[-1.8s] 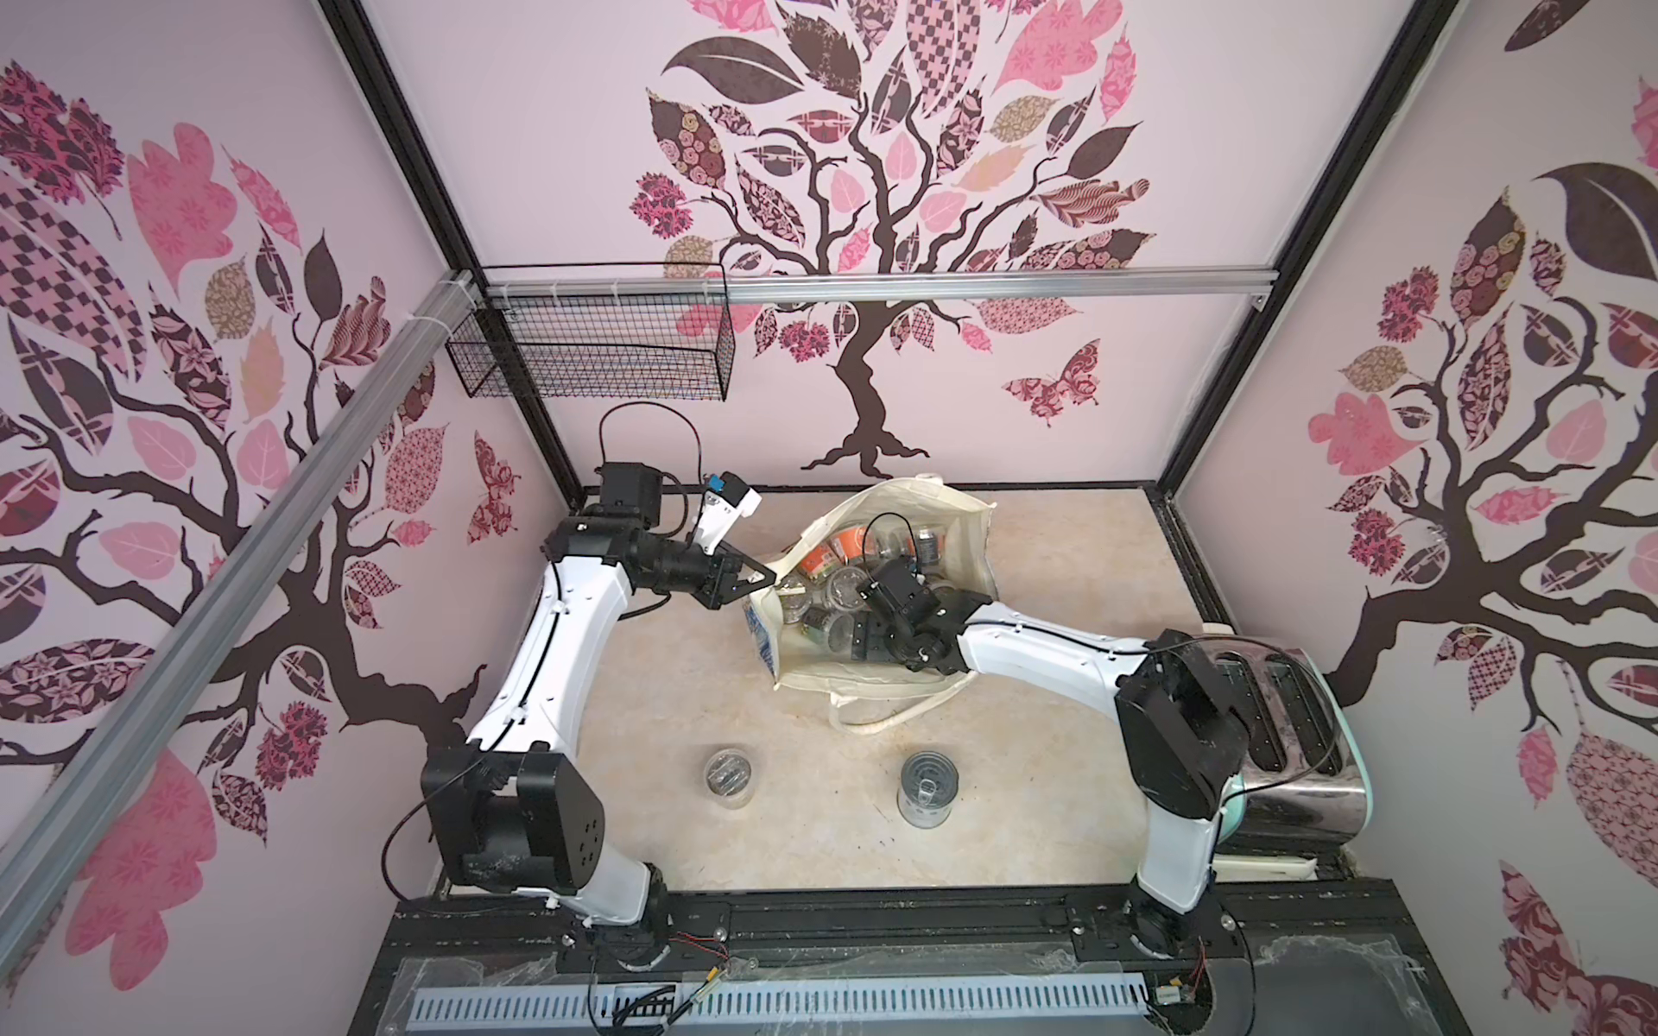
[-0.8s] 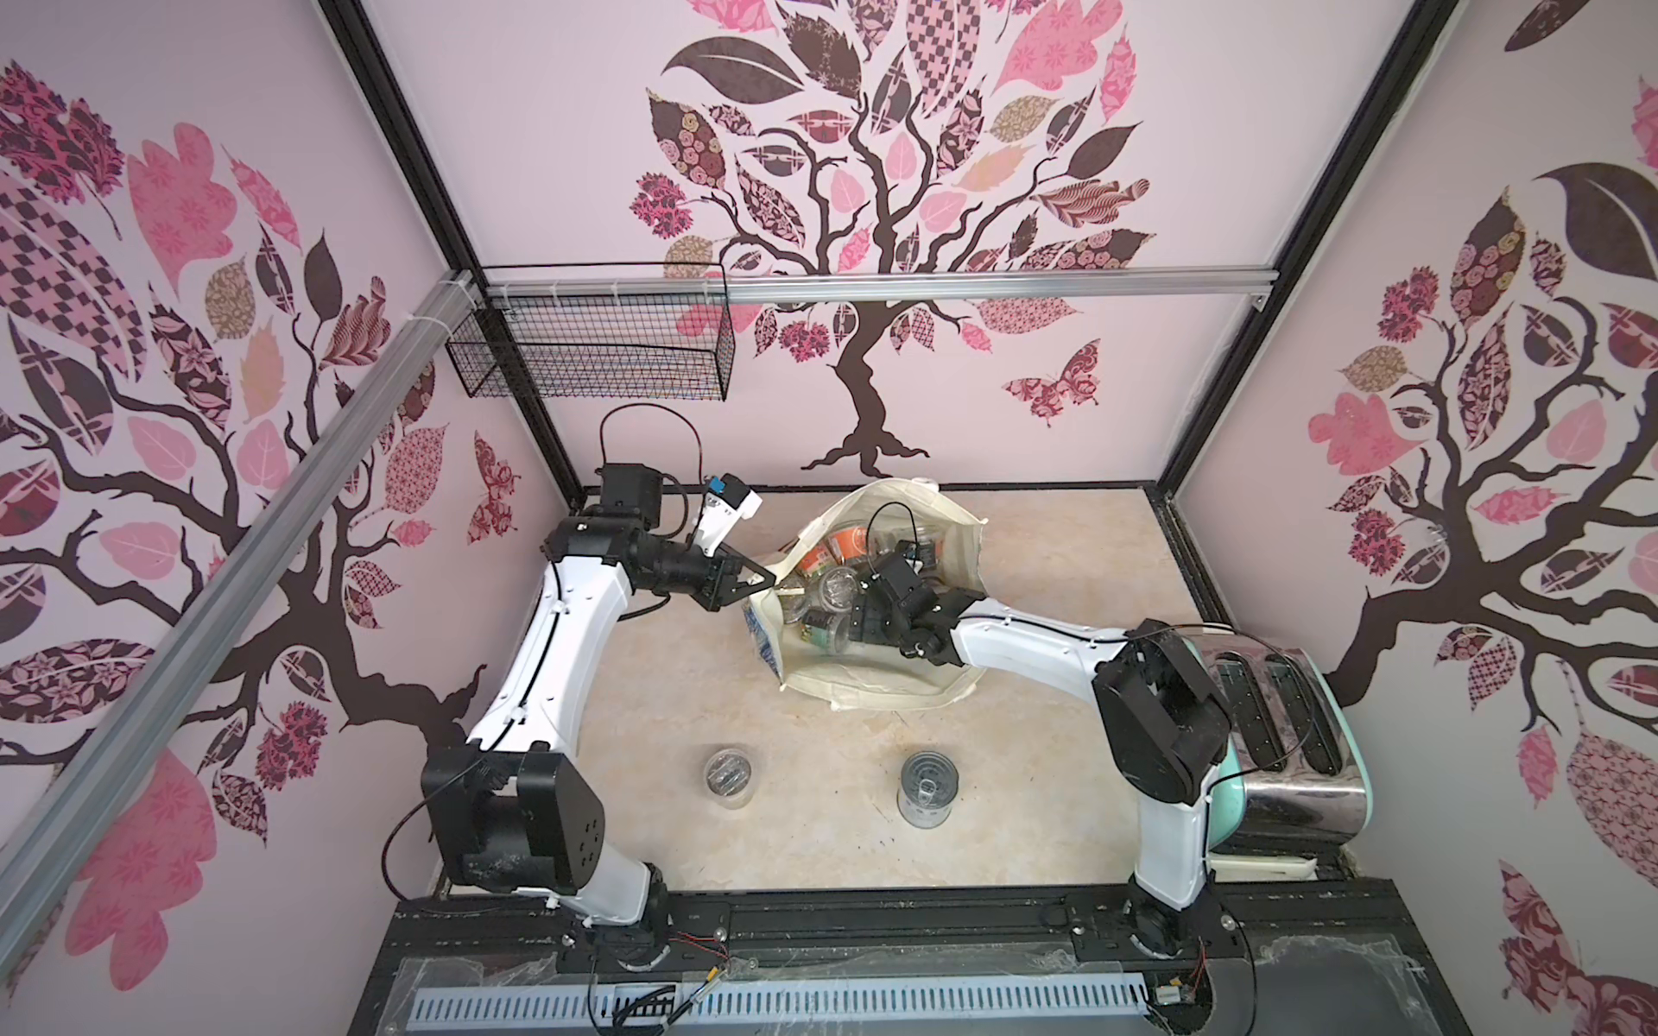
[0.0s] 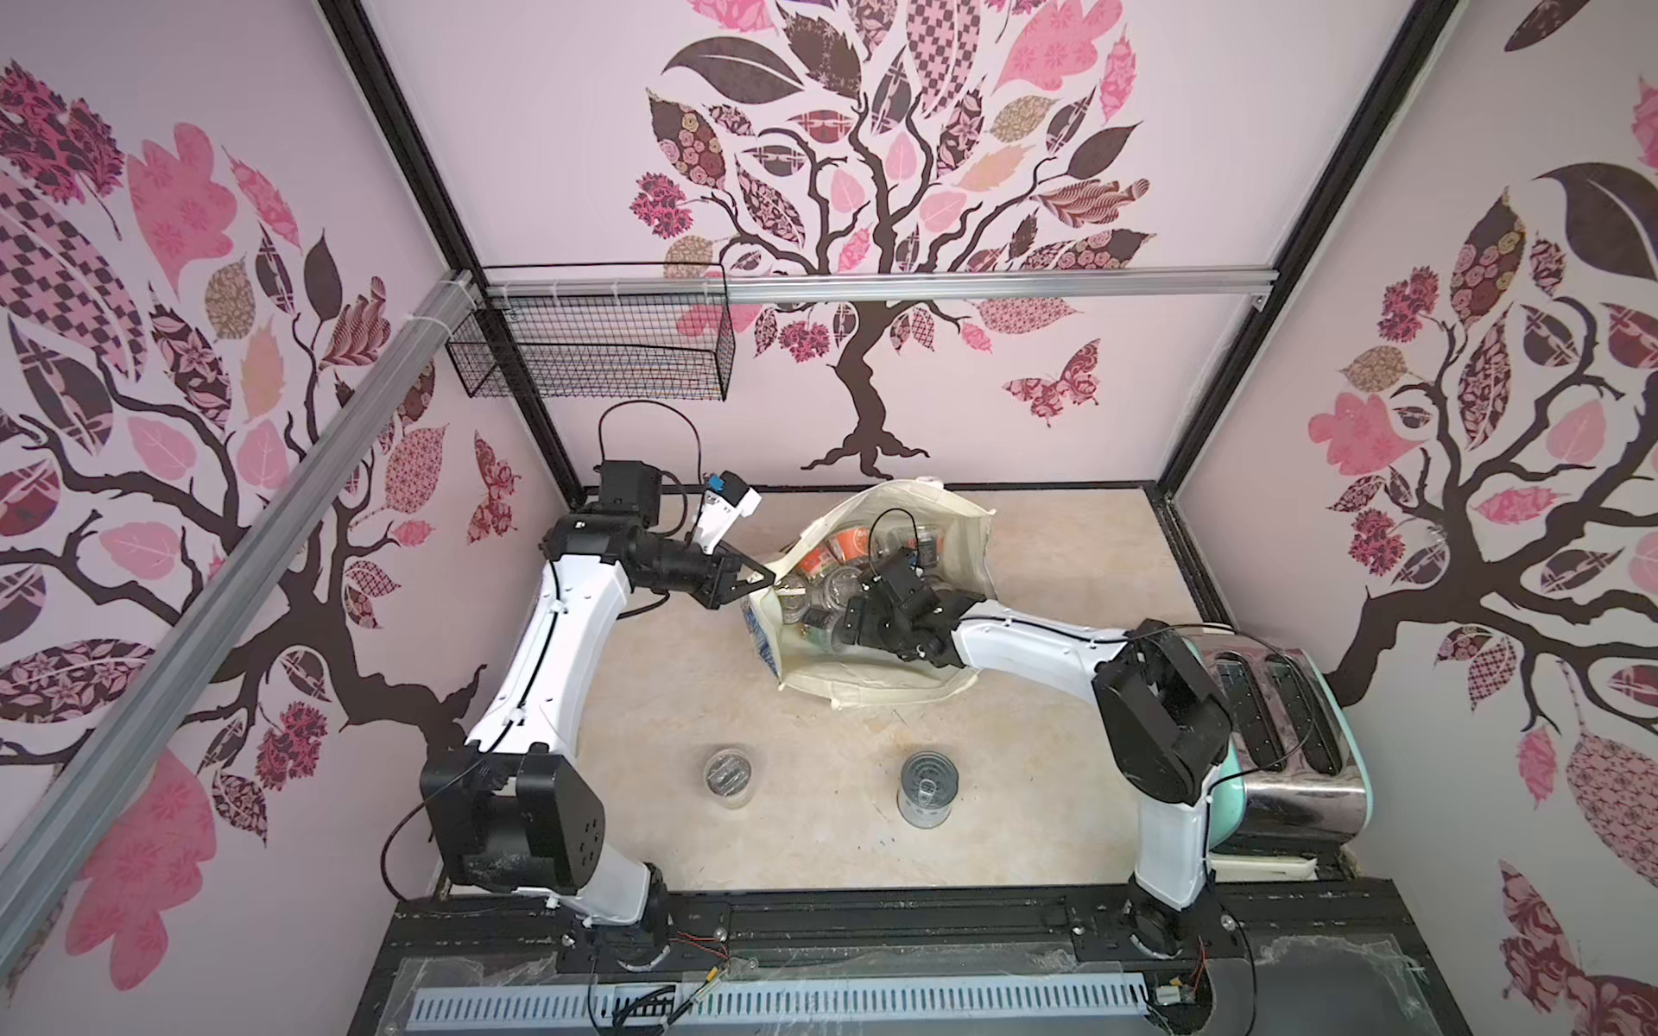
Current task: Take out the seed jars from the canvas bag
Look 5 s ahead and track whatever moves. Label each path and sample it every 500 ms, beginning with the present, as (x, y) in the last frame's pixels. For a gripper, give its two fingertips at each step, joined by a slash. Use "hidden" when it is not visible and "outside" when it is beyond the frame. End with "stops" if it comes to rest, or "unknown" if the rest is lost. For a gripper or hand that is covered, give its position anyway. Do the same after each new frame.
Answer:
cream canvas bag: (873, 593) (873, 593) (873, 593) (869, 583) (864, 570) (856, 557) (849, 544) stops
clear seed jar with pale contents: (852, 629) (852, 629) (852, 629) (861, 614) (870, 611) (866, 673) (862, 735) (849, 783) (822, 801) (800, 815) (803, 810)
robot's left gripper: (769, 578)/(771, 580) (769, 578)/(771, 580) (769, 578)/(771, 580) (764, 573)/(767, 574) (752, 546)/(755, 547) (734, 517)/(737, 517) (717, 499)/(720, 498) stops
robot's right gripper: (845, 617)/(899, 626) (852, 616)/(907, 621) (856, 616)/(900, 617) (862, 607)/(904, 611) (853, 584)/(893, 586) (821, 606)/(849, 606) (838, 719)/(862, 706) (815, 773)/(836, 748) (771, 805)/(785, 773) (776, 813)/(788, 782) (778, 805)/(793, 770)

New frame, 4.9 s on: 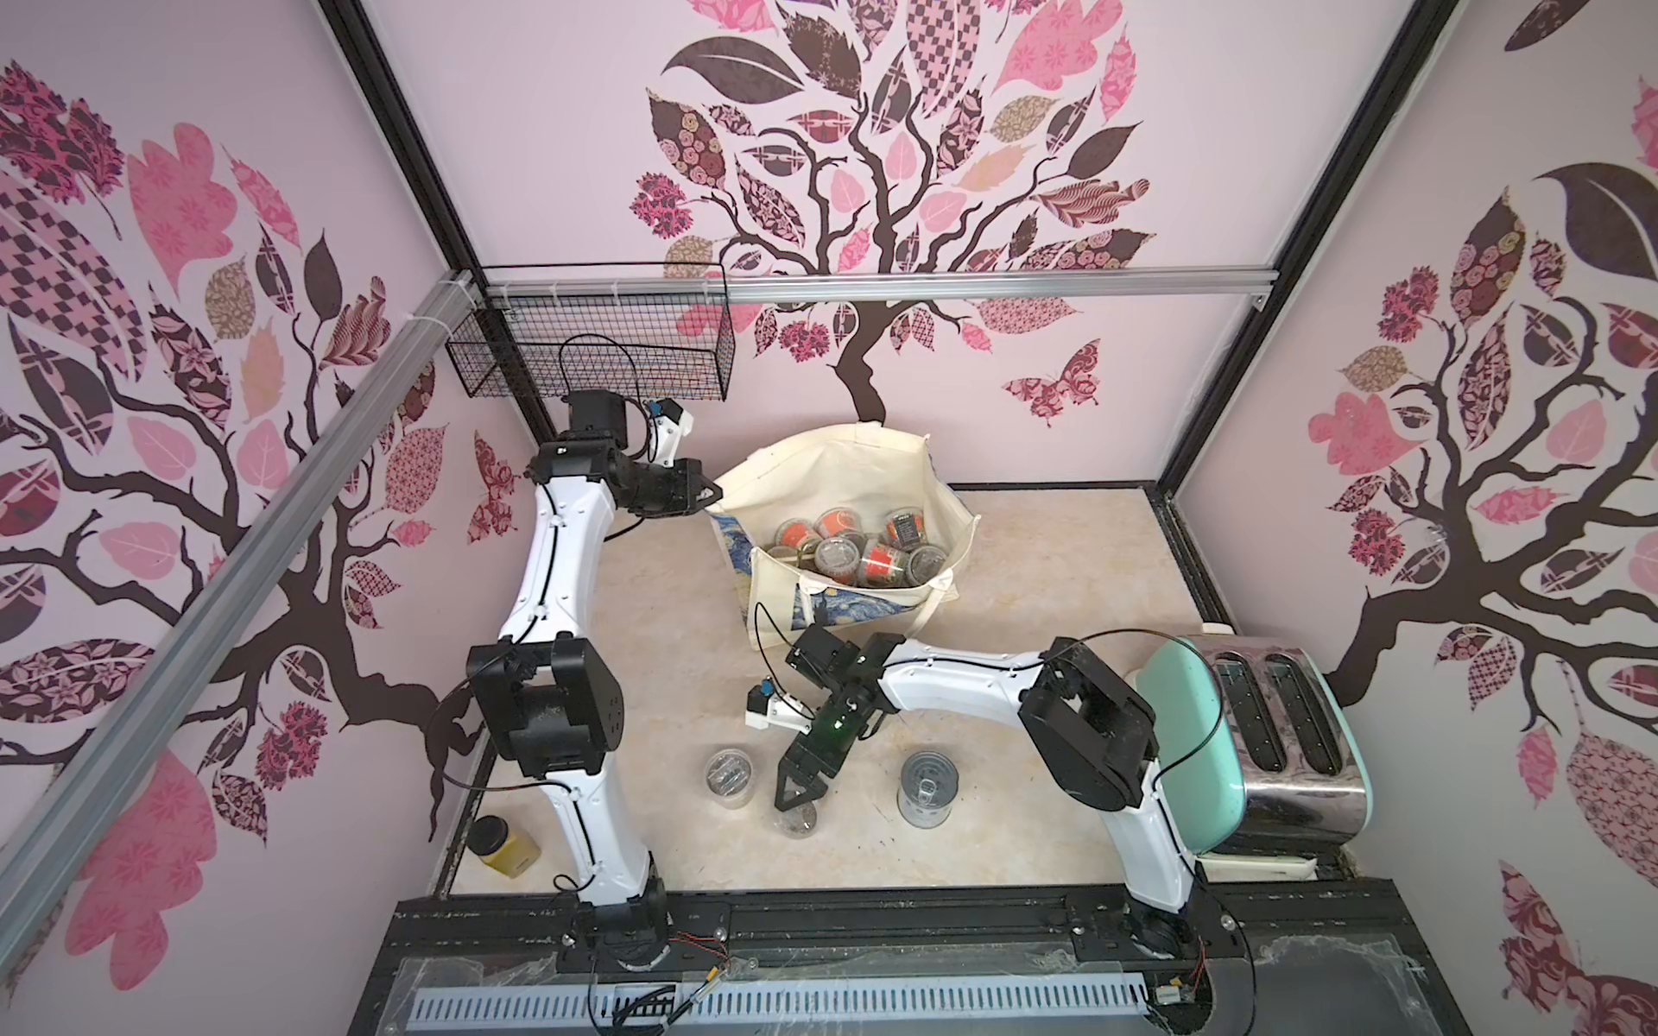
clear seed jar with pale contents: (800, 813) (811, 798) (813, 798) (811, 812) (813, 804) (814, 790) (830, 779) (852, 766) stops
robot's left gripper: (711, 495)/(715, 494) (711, 495)/(714, 494) (711, 496)/(714, 495) (711, 496)/(714, 495) (710, 496)/(713, 495) (709, 494)/(712, 494) (710, 494)/(713, 494) (711, 494)/(714, 493) (712, 497)/(715, 496) (738, 521)/(741, 522) (755, 548)/(758, 550)
robot's right gripper: (777, 807)/(792, 772) (783, 803)/(800, 763) (786, 803)/(799, 774) (783, 810)/(793, 790) (783, 800)/(797, 784) (778, 791)/(796, 764) (788, 787)/(805, 756) (798, 759)/(821, 719) (807, 693)/(834, 646) (833, 596)/(884, 566) (855, 639)/(902, 613)

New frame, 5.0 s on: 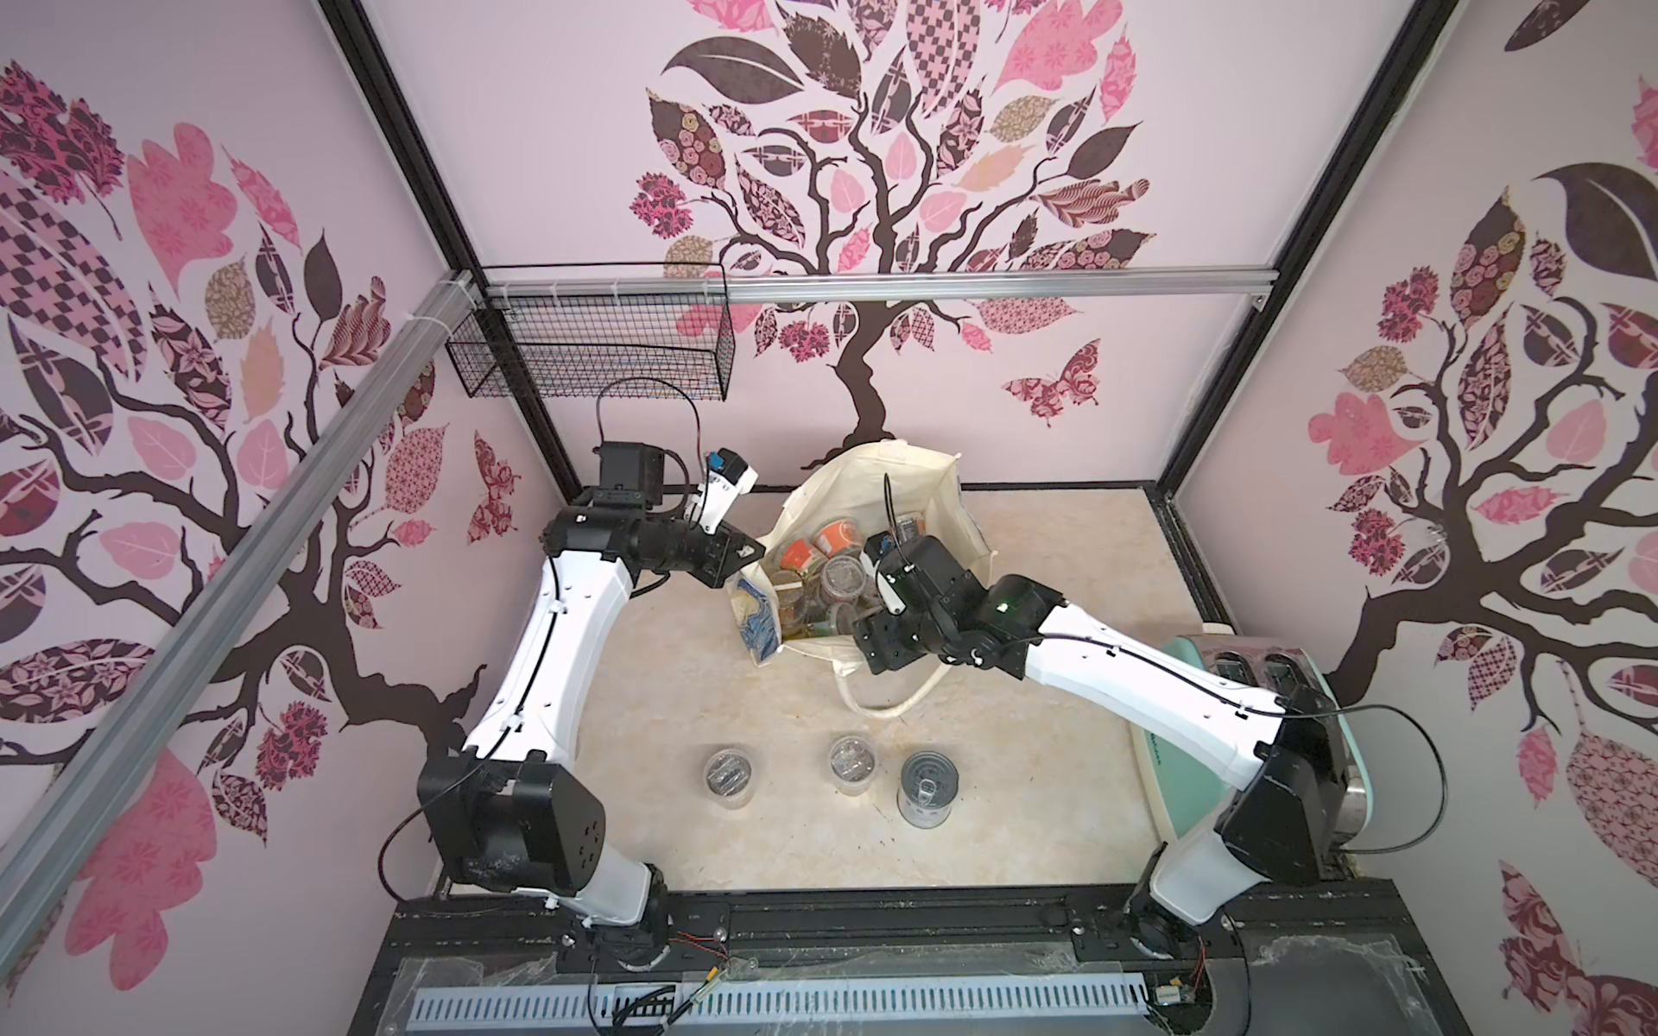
cream canvas bag: (863, 562) (865, 570) (868, 588) (872, 592) (876, 593) (876, 593) (876, 592) (876, 589) (874, 586) (868, 576) (862, 561)
clear seed jar with reddish label: (842, 578) (842, 583) (845, 588) (845, 590) (845, 593) (838, 593) (835, 595) (834, 596) (836, 592) (856, 577) (934, 558)
robot's left gripper: (756, 550)/(759, 552) (771, 567)/(774, 569) (782, 587)/(785, 590) (784, 594)/(786, 596) (783, 593)/(786, 595) (782, 589)/(785, 591) (783, 587)/(785, 590) (782, 586)/(785, 588) (781, 586)/(783, 588) (773, 575)/(776, 577) (760, 555)/(764, 556)
robot's right gripper: (857, 638)/(904, 611) (866, 591)/(924, 585) (871, 572)/(924, 582) (849, 584)/(900, 590) (827, 590)/(878, 594) (819, 591)/(867, 596) (814, 586)/(861, 590) (820, 584)/(861, 583) (817, 588)/(856, 584) (823, 563)/(863, 560) (906, 559)/(948, 557)

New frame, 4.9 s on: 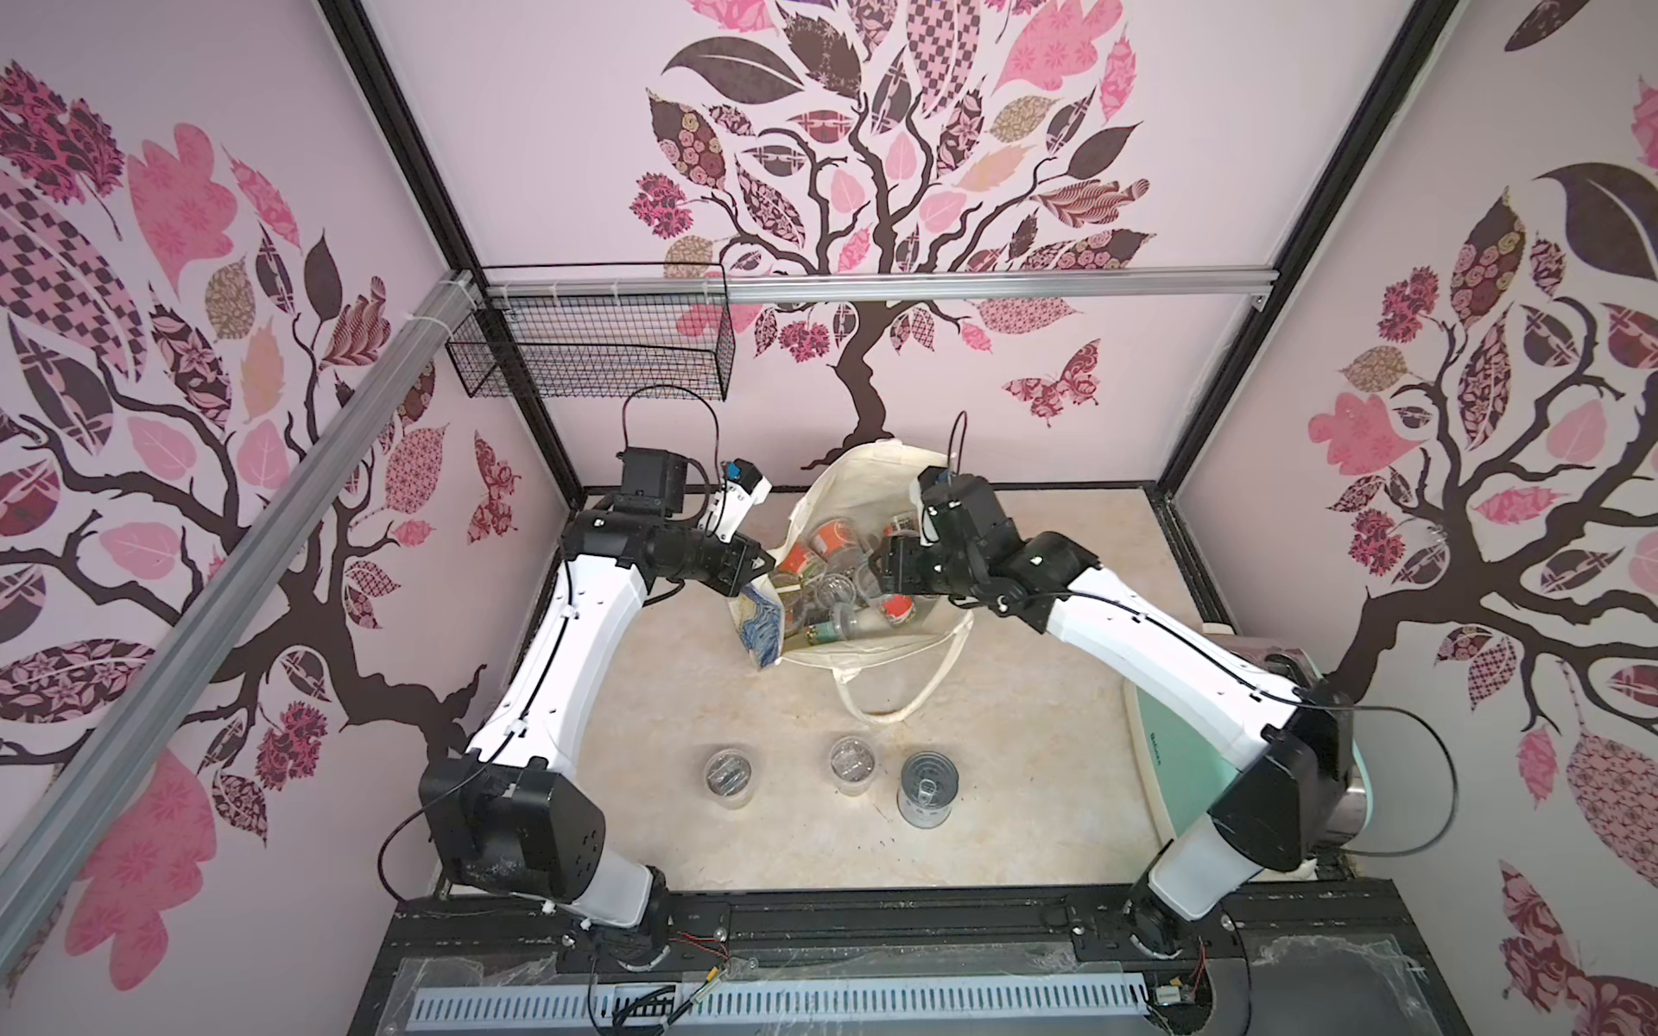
clear seed jar with reddish label: (896, 562) (1016, 562) (1003, 659) (997, 723) stops
seed jar with orange label: (798, 562) (793, 557) (794, 560) (795, 562) (798, 565) (805, 572) (810, 576) (811, 579) (811, 580) (817, 597) (819, 601)
robot's left gripper: (765, 562)/(768, 564) (758, 550)/(761, 552) (757, 553)/(761, 555) (756, 555)/(759, 557) (760, 561)/(763, 563) (765, 578)/(768, 580) (767, 586)/(770, 588) stops
robot's right gripper: (873, 561)/(914, 559) (1010, 553)/(1056, 559) (1002, 687)/(1045, 695) (970, 724)/(1016, 729) (983, 677)/(1042, 685) (915, 579)/(967, 567) (870, 608)/(921, 600) (866, 605)/(920, 620) (863, 603)/(912, 623) (866, 599)/(904, 616) (870, 597)/(905, 612)

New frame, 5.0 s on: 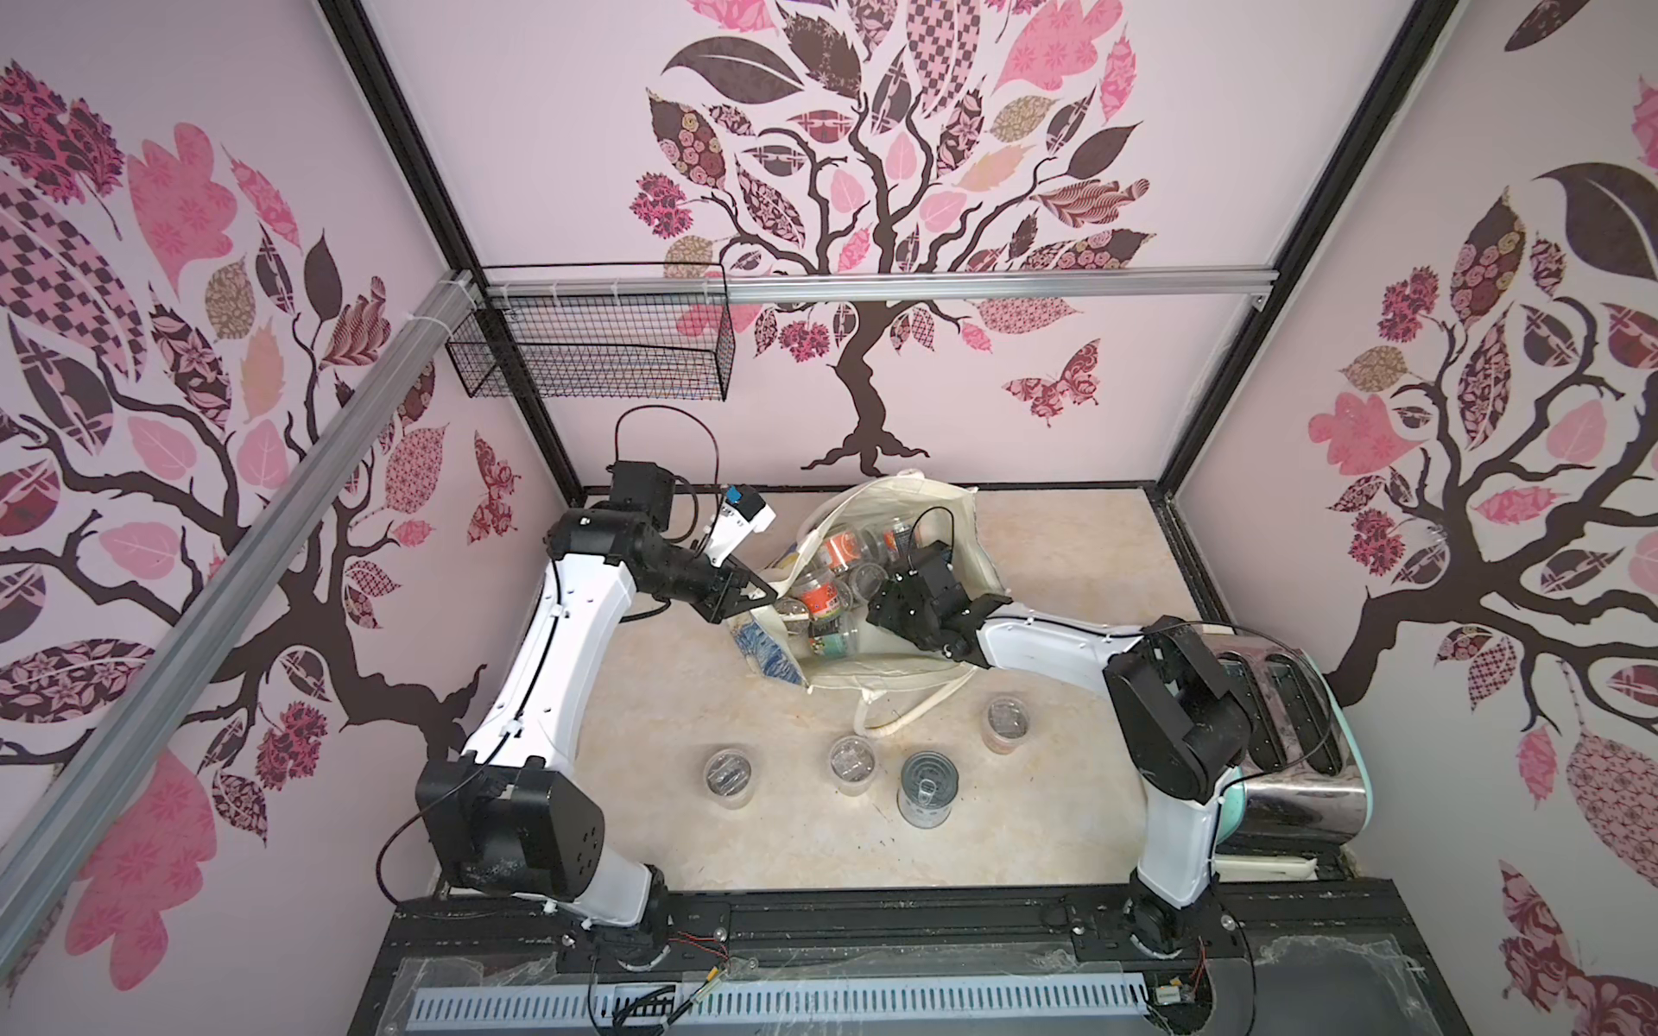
seed jar with red label: hidden (876, 619) (877, 618) (877, 617) (878, 616) (876, 613) (888, 595) (942, 564) (1018, 581) (1021, 631) (1000, 653)
robot's right gripper: (870, 597)/(905, 612) (866, 584)/(902, 597) (858, 588)/(906, 582) (849, 596)/(896, 578) (848, 602)/(893, 583) (853, 608)/(892, 593) (862, 593)/(899, 580) (914, 542)/(956, 535) (1027, 548)/(1072, 556) (998, 622)/(1039, 629) (982, 628)/(1030, 634)

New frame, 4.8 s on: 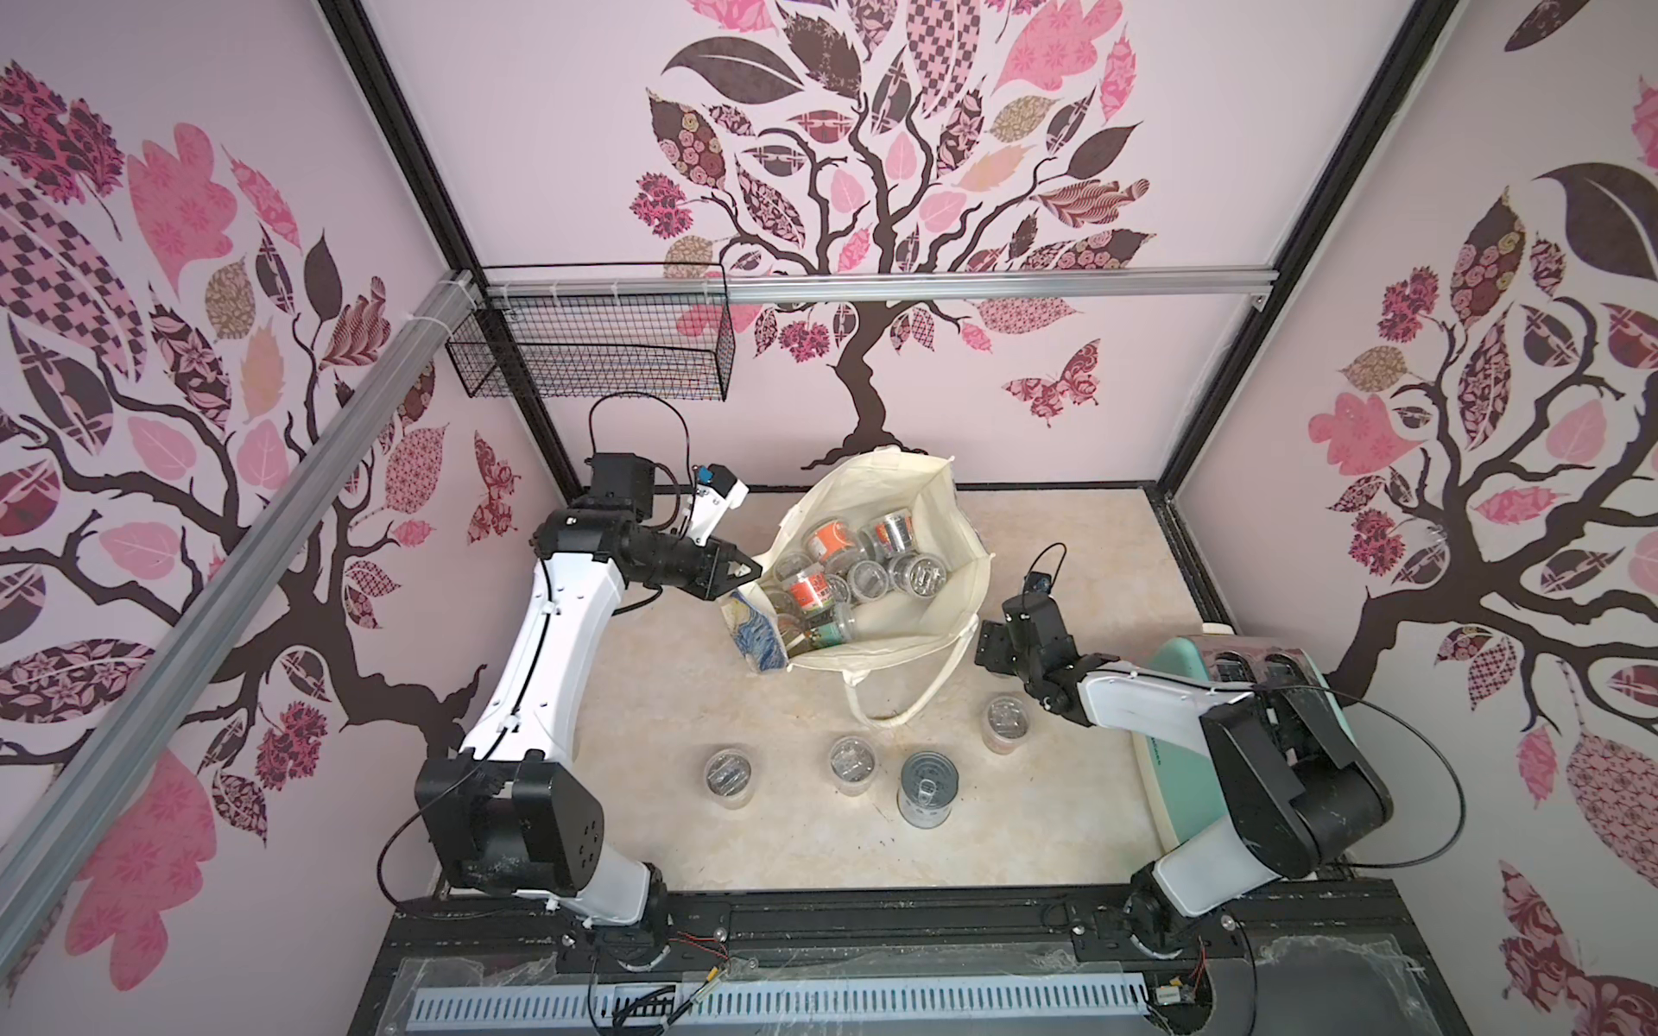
robot's right gripper: (982, 629)/(1027, 635) (993, 601)/(1045, 607) (896, 567)/(943, 546) (824, 615)/(861, 587) (792, 619)/(828, 590) (779, 610)/(812, 582) (779, 608)/(807, 584) (797, 582)/(830, 554) (779, 597)/(813, 568) (767, 603)/(798, 572) (770, 609)/(796, 580)

